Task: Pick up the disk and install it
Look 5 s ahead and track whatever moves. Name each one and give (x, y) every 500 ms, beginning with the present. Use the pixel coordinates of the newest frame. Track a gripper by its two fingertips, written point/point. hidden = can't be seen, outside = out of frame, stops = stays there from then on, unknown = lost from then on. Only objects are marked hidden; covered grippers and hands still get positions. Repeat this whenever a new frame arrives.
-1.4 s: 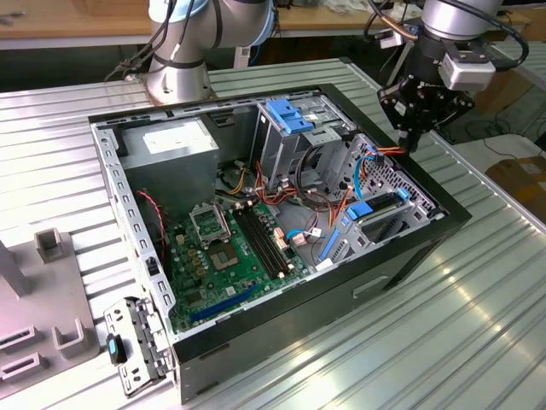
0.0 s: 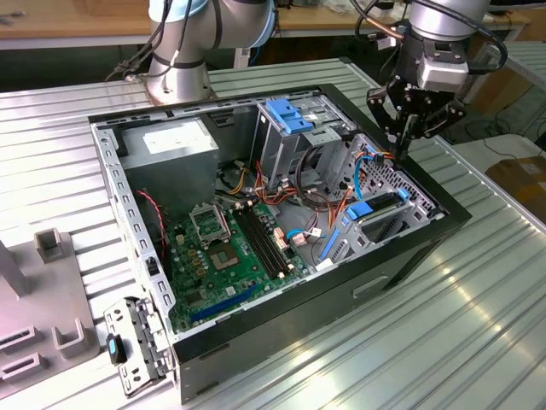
black SATA power plug with orange wires: (398, 160) (396, 161) (395, 162) (394, 163) (393, 164) (391, 166) (388, 167) (385, 169) (386, 173) (387, 177) (388, 179)
gripper: (397, 150)/(401, 151) (396, 154)/(401, 155) (396, 156)/(401, 157) (396, 158)/(400, 159) (393, 158)/(397, 159) (393, 160)/(397, 162) (392, 164)/(396, 166) (390, 166)/(393, 169) (384, 162)/(387, 165) (392, 170)/(395, 173) (394, 175)/(397, 178)

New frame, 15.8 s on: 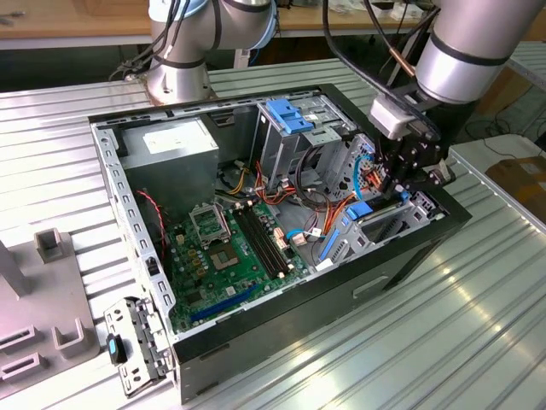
gripper: (388, 189)/(391, 193) (391, 182)/(397, 188) (394, 185)/(394, 185) (394, 185)/(394, 185) (395, 183)/(395, 184) (399, 172)/(399, 173) (398, 163)/(398, 164) (392, 153)/(392, 154) (387, 151)/(387, 151) (384, 150)/(388, 153) (376, 148)/(389, 158)

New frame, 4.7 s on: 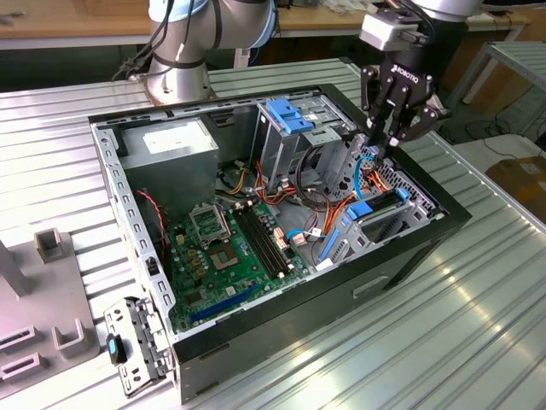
SATA data plug with blue cable: (379, 160) (379, 160) (378, 162) (380, 165) (382, 168) (384, 171) (386, 175) (385, 178) (383, 182) (381, 184) (380, 186)
gripper: (375, 144)/(388, 155) (377, 150)/(390, 160) (383, 155)/(386, 158) (383, 156)/(386, 158) (389, 164)/(392, 166) (391, 171)/(394, 173) (391, 170)/(395, 174) (390, 176)/(393, 179) (386, 178)/(389, 181) (385, 180)/(388, 183) (385, 182)/(387, 185)

